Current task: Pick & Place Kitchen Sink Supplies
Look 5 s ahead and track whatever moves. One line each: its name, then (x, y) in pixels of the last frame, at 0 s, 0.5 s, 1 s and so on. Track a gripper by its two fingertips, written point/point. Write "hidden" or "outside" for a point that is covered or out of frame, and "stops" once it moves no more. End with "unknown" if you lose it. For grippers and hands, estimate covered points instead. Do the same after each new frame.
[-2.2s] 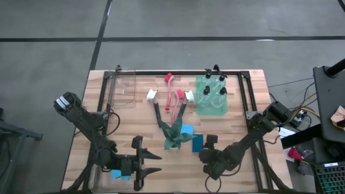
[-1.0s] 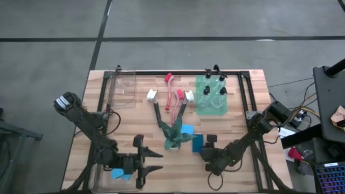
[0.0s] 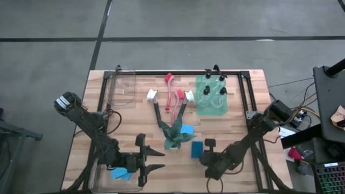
blue sponge with dark scouring side: (197, 149) (192, 166) (185, 176) (179, 173) (177, 172) (174, 171) (164, 169) (140, 169) (125, 169) stops
robot's left gripper: (165, 155)/(165, 164) (167, 163)/(166, 171) (167, 167)/(165, 175) (170, 165)/(168, 173) (171, 164)/(169, 172) (171, 164)/(170, 169) (167, 166)/(166, 167) (135, 170)/(135, 171) (119, 172)/(119, 173) (120, 173)/(120, 175) (119, 170)/(121, 178)
robot's right gripper: (199, 156)/(199, 156) (196, 173)/(196, 173) (192, 182)/(192, 181) (187, 179)/(187, 178) (183, 176)/(182, 176) (181, 175)/(181, 175) (184, 177)/(183, 175) (188, 177)/(186, 171) (188, 176)/(186, 171) stops

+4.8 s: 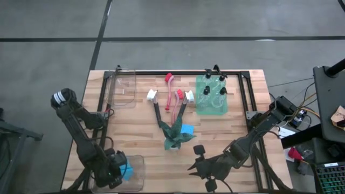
light blue sponge: (185, 129) (185, 129) (185, 129) (185, 129) (185, 129) (185, 129) (185, 129) (186, 129) (189, 135) (194, 146) (194, 161)
black-handled white dish brush: (184, 107) (184, 107) (184, 107) (184, 107) (184, 107) (184, 107) (184, 107) (184, 107) (186, 111) (188, 116) (188, 116)
robot's left gripper: (119, 171)/(121, 177) (120, 170)/(121, 179) (136, 165)/(133, 176) (145, 156)/(144, 169) stops
robot's right gripper: (189, 174)/(188, 171) (193, 172)/(192, 169) (198, 168)/(198, 166) (194, 153)/(195, 145) (192, 142)/(194, 134) (189, 139)/(190, 132) (188, 136)/(190, 129) (189, 133)/(190, 132) (194, 137)/(194, 136) (200, 149)/(200, 149) (201, 165)/(201, 165)

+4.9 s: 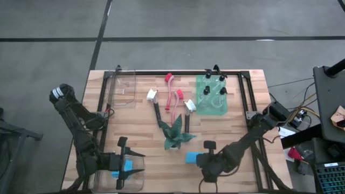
light blue sponge: (195, 158) (188, 171) (179, 177) (169, 174) (165, 174) (163, 173) (155, 173) (126, 169) (122, 172) (113, 181) (111, 184)
robot's left gripper: (145, 156)/(144, 169) (145, 156)/(145, 168) (150, 164)/(149, 175) (156, 172)/(154, 183) (159, 168)/(159, 179) (159, 172)/(159, 175) (149, 173)/(149, 174) (123, 169)/(123, 169) (119, 168)/(120, 170) (121, 167)/(122, 173) (134, 149)/(134, 156)
robot's right gripper: (201, 162)/(201, 162) (200, 174)/(200, 174) (188, 183)/(188, 183) (178, 175)/(178, 175) (175, 177)/(175, 177) (174, 175)/(174, 174) (176, 176)/(175, 173) (179, 176)/(177, 170) (179, 176)/(178, 171) (180, 176)/(179, 172) (185, 176)/(184, 174)

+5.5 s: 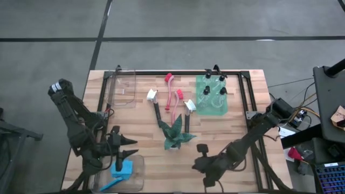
robot's left gripper: (137, 142)/(138, 150) (140, 135)/(142, 142) (143, 127)/(146, 133) (145, 122)/(148, 128) (147, 116)/(151, 121) (148, 110)/(152, 114) (149, 103)/(153, 106) (149, 101)/(156, 104) (149, 104)/(157, 107) (151, 106)/(158, 109) (153, 108)/(157, 109)
robot's right gripper: (191, 167)/(191, 167) (203, 161)/(203, 161) (213, 139)/(213, 139) (219, 130)/(219, 130) (222, 127)/(222, 127) (221, 125)/(221, 125) (220, 122)/(220, 122) stops

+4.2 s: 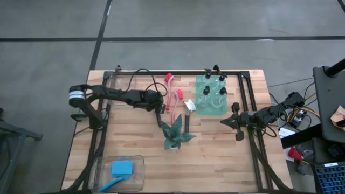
black-handled white dish brush: (155, 107) (154, 107) (153, 108) (151, 102) (134, 83) (121, 77) (117, 83) (117, 87) (119, 87) (121, 87) (124, 90)
robot's left gripper: (151, 105)/(159, 107) (151, 107)/(158, 109) (154, 108)/(156, 109) (153, 102)/(155, 104) (136, 82)/(139, 84) (120, 73)/(123, 75) (117, 82)/(119, 84) (119, 85)/(122, 87) (121, 80)/(124, 82) (121, 84)/(124, 86) (122, 88)/(126, 91)

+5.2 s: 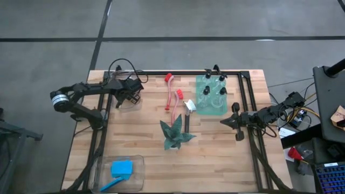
red and pink dish brush: (169, 91) (169, 91) (169, 91) (169, 91) (169, 91) (168, 91) (170, 91) (166, 87) (156, 82) (131, 83) (125, 90)
robot's left gripper: (123, 88)/(127, 92) (128, 85)/(133, 87) (156, 85)/(161, 86) (166, 87)/(171, 90) (167, 91)/(172, 94) (166, 94)/(171, 97) (166, 97)/(170, 100) (165, 96)/(166, 97) (155, 90)/(157, 91) (127, 91)/(129, 92) (123, 97)/(125, 99)

